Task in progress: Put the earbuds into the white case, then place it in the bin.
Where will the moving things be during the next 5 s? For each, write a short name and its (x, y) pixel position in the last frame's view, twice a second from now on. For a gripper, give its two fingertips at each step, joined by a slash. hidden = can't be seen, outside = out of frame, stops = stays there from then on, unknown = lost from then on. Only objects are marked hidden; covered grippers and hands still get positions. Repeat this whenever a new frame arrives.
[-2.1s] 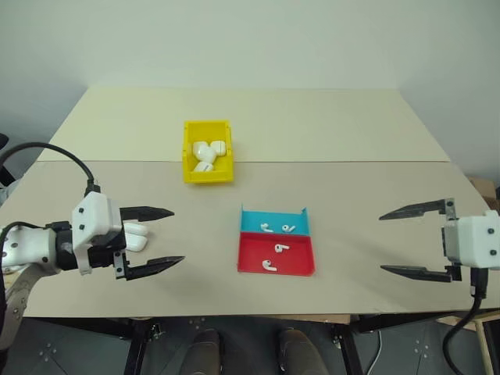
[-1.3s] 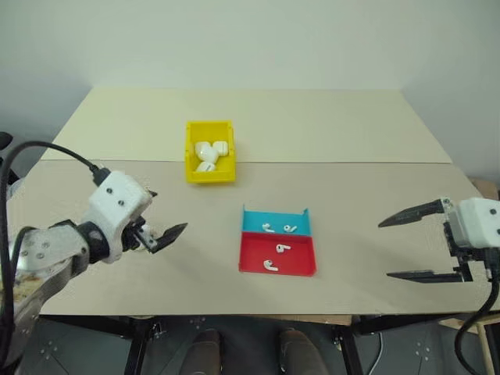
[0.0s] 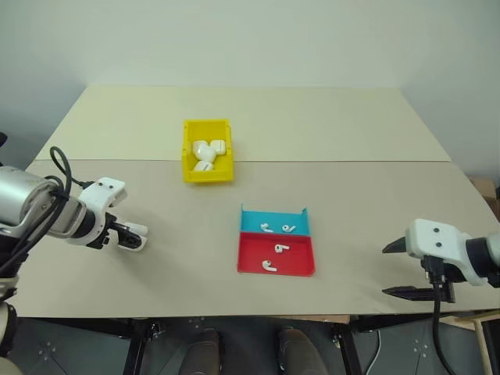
white earbud charging case: (134, 237) (134, 237) (147, 221) (202, 192) (209, 243) (212, 244) stops
left gripper: (116, 221)/(141, 244) (123, 224)/(149, 246) (137, 216)/(159, 231) (192, 183)/(216, 206) (204, 227)/(220, 257) (206, 228)/(224, 258) stops
right gripper: (382, 252)/(382, 291) (384, 251)/(383, 289) (378, 237)/(377, 276) (340, 194)/(342, 230) (307, 204)/(309, 225) (289, 213)/(298, 226) (283, 219)/(293, 230) (282, 222)/(291, 231) stops

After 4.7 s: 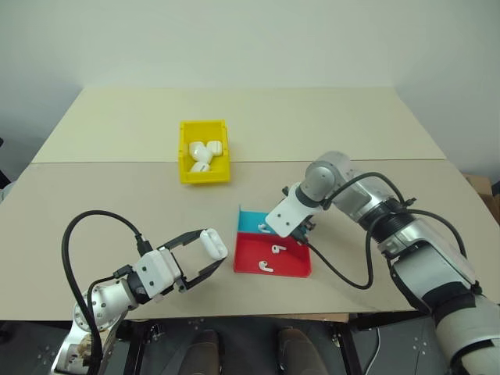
white earbud charging case: (214, 245) (213, 244) (213, 243) (233, 225) (254, 206) (266, 198) (267, 199) (268, 199) (268, 199) (230, 242) (220, 251)
white earbud: hidden hidden hidden hidden hidden (287, 175) (283, 189) (278, 202) (276, 207) (237, 250) (227, 258)
left gripper: (209, 230)/(226, 259) (208, 229)/(226, 257) (208, 228)/(226, 256) (228, 211)/(248, 243) (248, 193)/(270, 230) (260, 184)/(284, 224) (262, 185)/(285, 226) (263, 185)/(287, 227) (263, 185)/(285, 225) (229, 228)/(241, 262) (220, 237)/(230, 268)
right gripper: (282, 225)/(289, 231) (283, 227)/(287, 230) (283, 227)/(287, 230) (286, 199)/(288, 206) (290, 171)/(289, 182) (286, 165)/(283, 178) (282, 178)/(279, 191) (279, 191)/(275, 205) (281, 184)/(278, 210) (288, 210)/(288, 241) (278, 227)/(280, 252)

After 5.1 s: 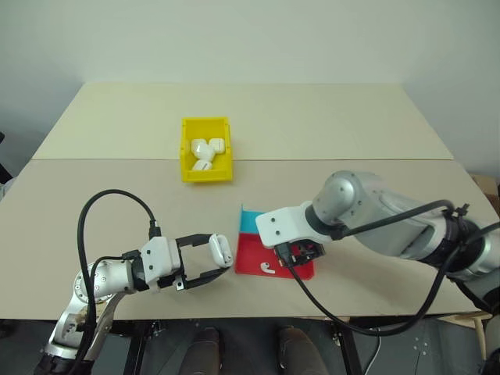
right gripper: (275, 229)/(277, 252) (270, 237)/(273, 259) (270, 240)/(273, 260) (272, 241)/(275, 259) (272, 241)/(275, 258) (273, 242)/(276, 257) (274, 243)/(276, 255) (275, 245)/(277, 254) stops

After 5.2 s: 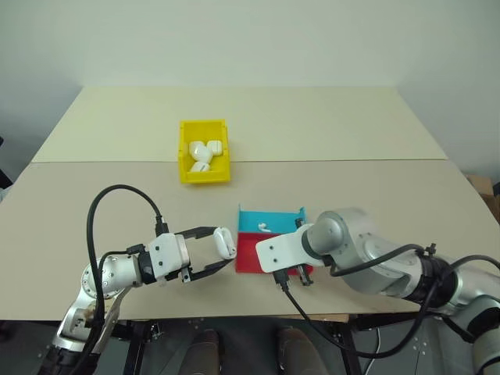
white earbud charging case: (225, 244) (246, 214) (259, 192) (262, 193) (261, 197) (262, 204) (265, 220) (272, 222) (269, 203) (243, 136) (219, 157)
white earbud: (232, 250) (253, 222) (267, 202) (270, 203) (269, 207) (269, 213) (272, 228) (277, 230) hidden hidden hidden
white earbud: hidden (306, 155) (316, 125) (275, 171) (267, 177) (267, 192) (268, 210) hidden hidden hidden hidden
left gripper: (223, 229)/(234, 259) (241, 199)/(261, 234) (255, 177)/(276, 222) (258, 178)/(279, 223) (257, 183)/(278, 226) (258, 190)/(277, 230) (265, 207)/(275, 240) (271, 207)/(278, 240) (266, 189)/(276, 219) (233, 124)/(255, 142) (198, 127)/(231, 129)
right gripper: (278, 246)/(280, 252) (306, 147)/(304, 158) (312, 111)/(311, 127) (269, 158)/(268, 177) (263, 162)/(261, 184) (266, 158)/(264, 190) (272, 163)/(271, 186) (260, 206)/(258, 211) (270, 195)/(269, 199) (295, 145)/(295, 149) (296, 176)/(296, 179)

